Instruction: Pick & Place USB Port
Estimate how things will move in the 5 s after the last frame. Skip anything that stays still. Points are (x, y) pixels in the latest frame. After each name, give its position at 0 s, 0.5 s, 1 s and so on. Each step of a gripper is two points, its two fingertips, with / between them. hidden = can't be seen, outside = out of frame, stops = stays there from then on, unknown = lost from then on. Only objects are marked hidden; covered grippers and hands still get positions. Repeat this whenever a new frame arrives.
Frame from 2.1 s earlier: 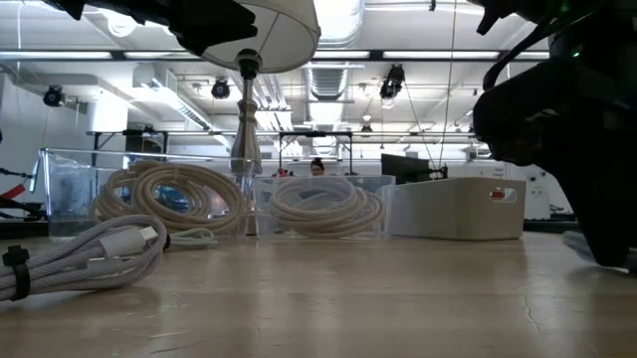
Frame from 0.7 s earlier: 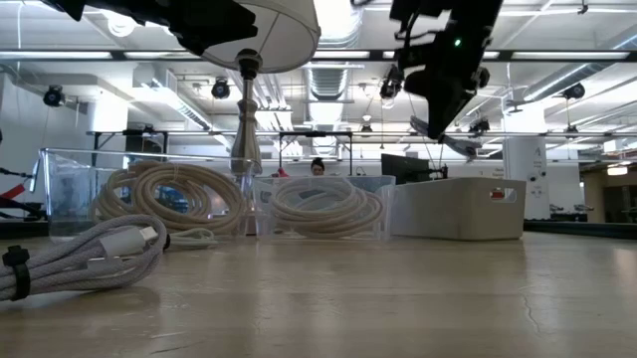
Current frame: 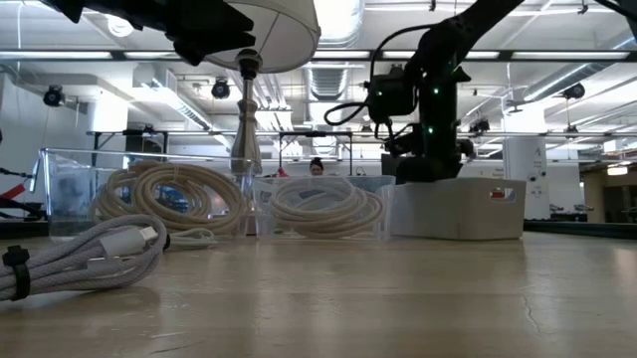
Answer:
white bundled USB cable: (159, 240) (159, 240) (159, 240) (159, 240) (159, 240) (160, 240) (160, 240) (161, 240) (189, 224) (266, 127) (278, 122)
robot's left gripper: (251, 40)/(251, 27) (251, 42)/(251, 27) (239, 54)/(233, 31) (164, 175)/(159, 169) (157, 215)/(151, 215) (168, 174)/(163, 167) (114, 196)/(133, 181) (115, 248)/(134, 249) (158, 224)/(160, 224) (230, 141)/(231, 139) (246, 129)/(246, 128)
robot's right gripper: (437, 209)/(439, 207) (434, 194)/(439, 191) (414, 147)/(419, 146) (373, 129)/(374, 130) (338, 138)/(336, 140) (337, 143)/(336, 145) (341, 146)/(339, 148) (343, 146)/(336, 144) (322, 121)/(314, 121) (297, 70)/(287, 81) (303, 108)/(296, 112)

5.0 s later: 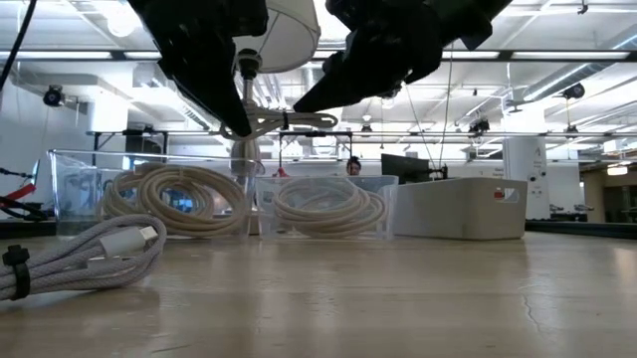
white bundled USB cable: (278, 122) (289, 109) (292, 106) (319, 110) (387, 133) (432, 174) hidden hidden hidden hidden hidden
robot's left gripper: (246, 129)/(246, 128) (263, 116)/(264, 114) (261, 121)/(263, 118) (247, 143)/(251, 139) (243, 151)/(249, 146) (247, 151)/(253, 146) (249, 152)/(255, 148) (249, 152)/(255, 148) (247, 153)/(254, 148) (232, 151)/(235, 138) (180, 115)/(172, 84)
robot's right gripper: (303, 108)/(296, 112) (302, 111)/(297, 113) (300, 111)/(299, 111) (314, 120)/(313, 120) (391, 134)/(391, 133) (443, 180)/(443, 180) (433, 207)/(434, 206) (429, 214)/(429, 214) (429, 210)/(433, 206) (400, 157)/(404, 156) (393, 146)/(394, 146)

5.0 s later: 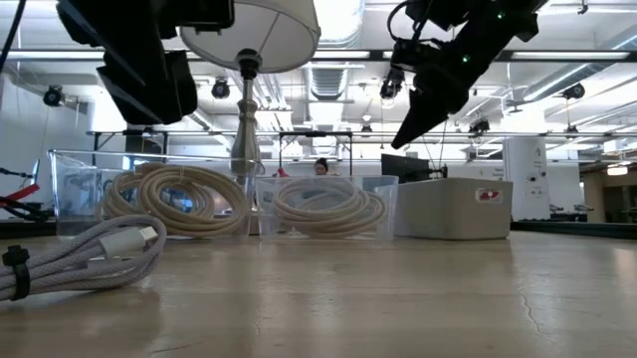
lavender braided USB cable: (80, 261) (80, 261) (79, 262) (75, 266) (74, 269) (101, 253) (171, 210) (257, 129) (336, 43) (344, 38) (348, 39)
robot's left gripper: (180, 115)/(172, 84) (160, 173)/(148, 125) (161, 238)/(147, 208) (144, 252)/(119, 222) (146, 228)/(122, 184) (134, 259)/(105, 239) (211, 198)/(210, 197) (295, 89)/(295, 89) (340, 3)/(340, 3) outside outside
robot's right gripper: (393, 146)/(394, 146) (396, 151)/(397, 150) (402, 158)/(401, 156) (402, 158)/(402, 156) (402, 158)/(402, 157) (394, 153)/(394, 152) (382, 142)/(381, 142) (383, 88)/(378, 92) (367, 51)/(361, 57) (359, 35)/(353, 44) (352, 22)/(349, 28)

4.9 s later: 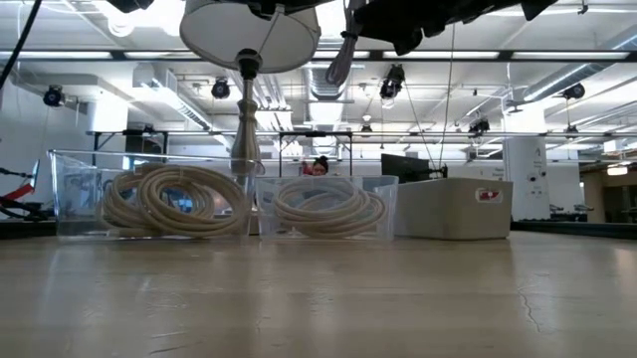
lavender braided USB cable: (347, 36) (351, 51) (368, 83) (405, 141) (434, 187) hidden hidden hidden hidden hidden hidden
robot's left gripper: outside outside (342, 10)/(346, 7) (340, 18)/(345, 15) (340, 19)/(345, 16) (340, 20)/(345, 16) (333, 10)/(338, 5) (237, 15)/(240, 10) (186, 56)/(185, 50) (169, 66)/(167, 61) (159, 83)/(158, 78)
robot's right gripper: (353, 20)/(349, 29) (351, 27)/(351, 27) (375, 87)/(376, 87) (429, 157)/(429, 157) (443, 177)/(443, 176) (433, 178)/(437, 176) (422, 160)/(427, 159) (408, 111)/(409, 113) (415, 103)/(414, 105) (449, 66)/(445, 72) (463, 73)/(462, 78)

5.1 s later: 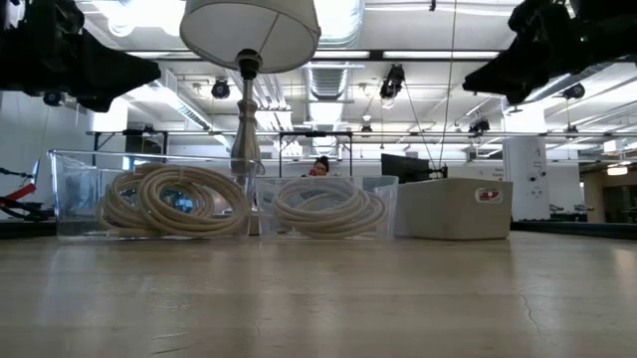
robot's right gripper: (464, 81)/(462, 86) (467, 105)/(465, 111) (476, 109)/(474, 116) (485, 104)/(483, 109) (489, 107)/(487, 111) stops

